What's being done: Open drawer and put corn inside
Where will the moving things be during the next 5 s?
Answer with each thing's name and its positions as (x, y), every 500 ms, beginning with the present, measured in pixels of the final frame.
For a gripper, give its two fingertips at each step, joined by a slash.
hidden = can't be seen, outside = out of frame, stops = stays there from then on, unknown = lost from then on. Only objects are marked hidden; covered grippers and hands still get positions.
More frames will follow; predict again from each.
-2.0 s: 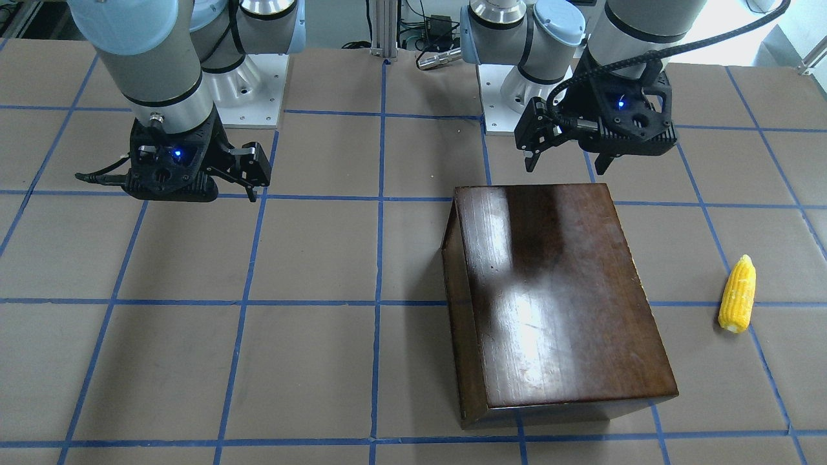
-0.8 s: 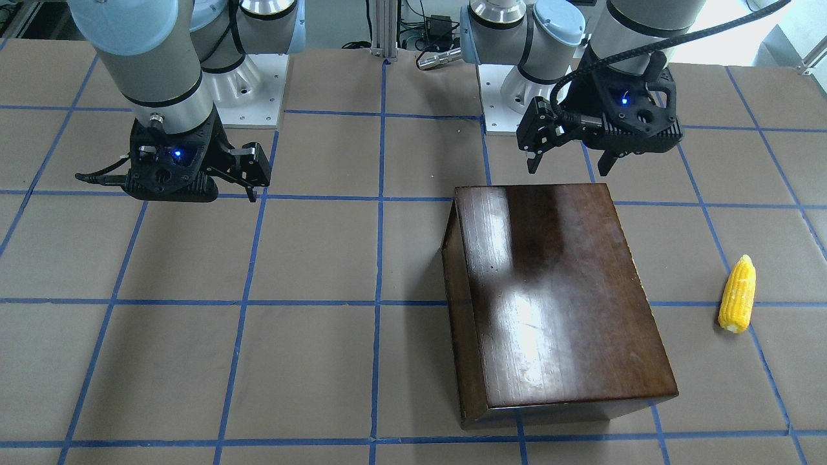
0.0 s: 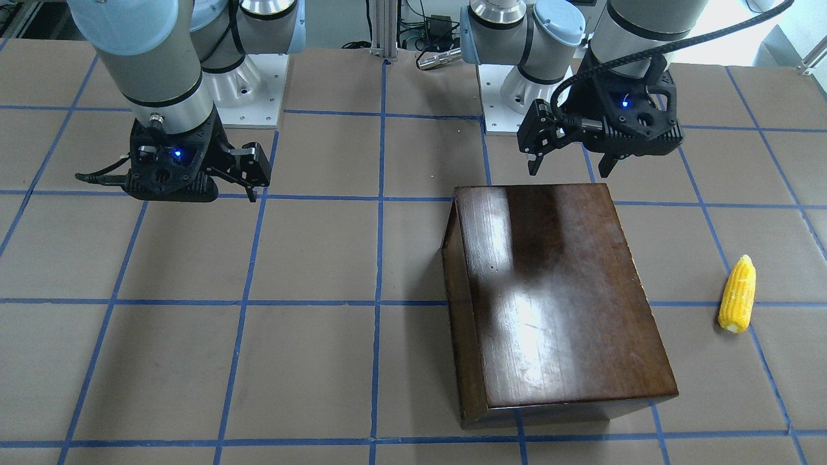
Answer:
robot's left gripper: (597, 174)/(533, 171) (599, 173)/(535, 171) (631, 179)/(567, 180) (691, 211)/(635, 216) (722, 251)/(671, 255) (711, 283)/(663, 280) (691, 293)/(646, 285) (686, 292)/(645, 285) (677, 293)/(637, 286) (671, 293)/(632, 286) (670, 298)/(631, 291)

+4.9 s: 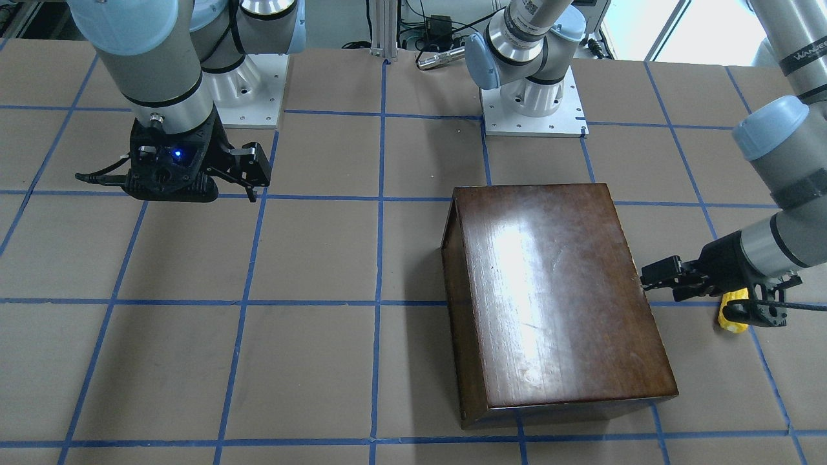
wooden drawer: hidden hidden hidden (618, 292) (631, 292) (643, 292) (654, 292) (664, 292) stops
robot's left gripper: (670, 296)/(632, 289) (667, 300)/(629, 293) (666, 300)/(628, 294) (675, 299)/(637, 293) (688, 295)/(651, 291) (702, 291)/(666, 288) (713, 288)/(677, 286) (721, 287)/(686, 284) (729, 285)/(693, 283) (772, 279)/(728, 276) (780, 300)/(732, 288)

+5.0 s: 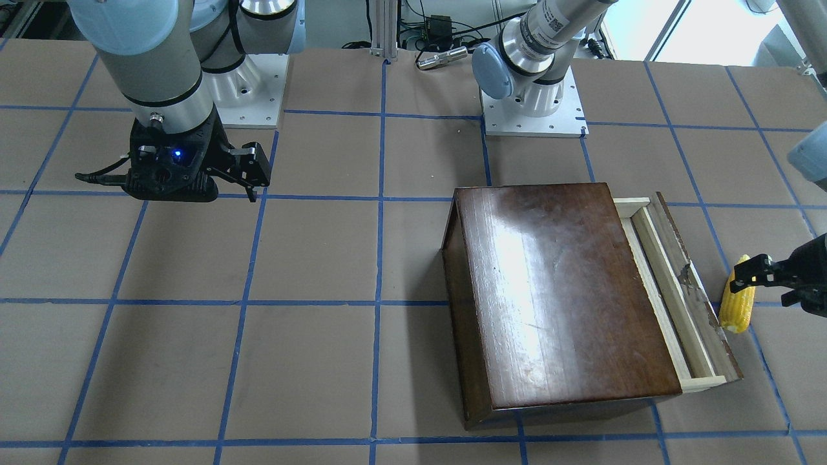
yellow corn cob: (738, 294) (738, 294) (738, 294) (738, 294) (751, 292) (766, 289) (769, 281) (767, 271) (765, 262) (735, 261) (702, 261)
robot's left gripper: (780, 301)/(732, 289) (767, 314)/(723, 294) (752, 312)/(711, 291) (753, 313)/(714, 295) (738, 309)/(723, 302) (755, 307)/(741, 301) (804, 283)/(788, 278) (811, 274)/(793, 270) (776, 278)/(758, 277) (723, 273)/(707, 275) (686, 277)/(672, 279)

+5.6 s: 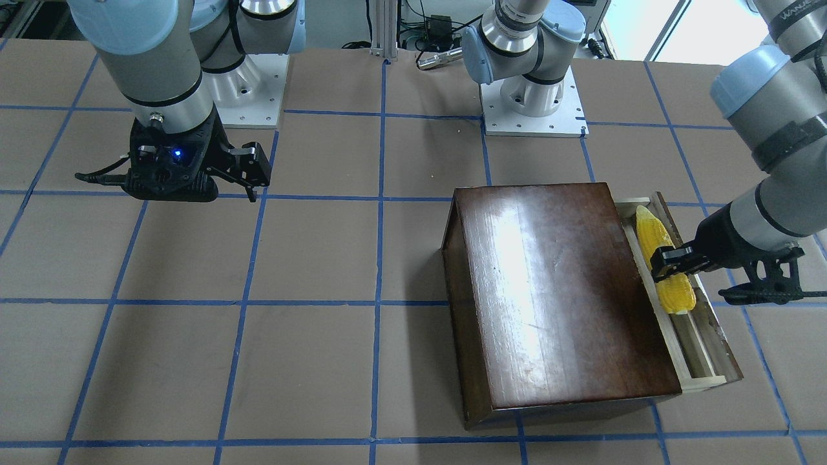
yellow corn cob: (664, 261) (657, 281) stops
robot's left gripper: (666, 276)/(652, 278) (693, 271)/(644, 275) (701, 257)/(649, 261) (679, 220)/(617, 220) (627, 183)/(564, 180) (598, 165)/(535, 160) (596, 159)/(534, 155) (597, 160)/(535, 155) (602, 156)/(539, 152) stops

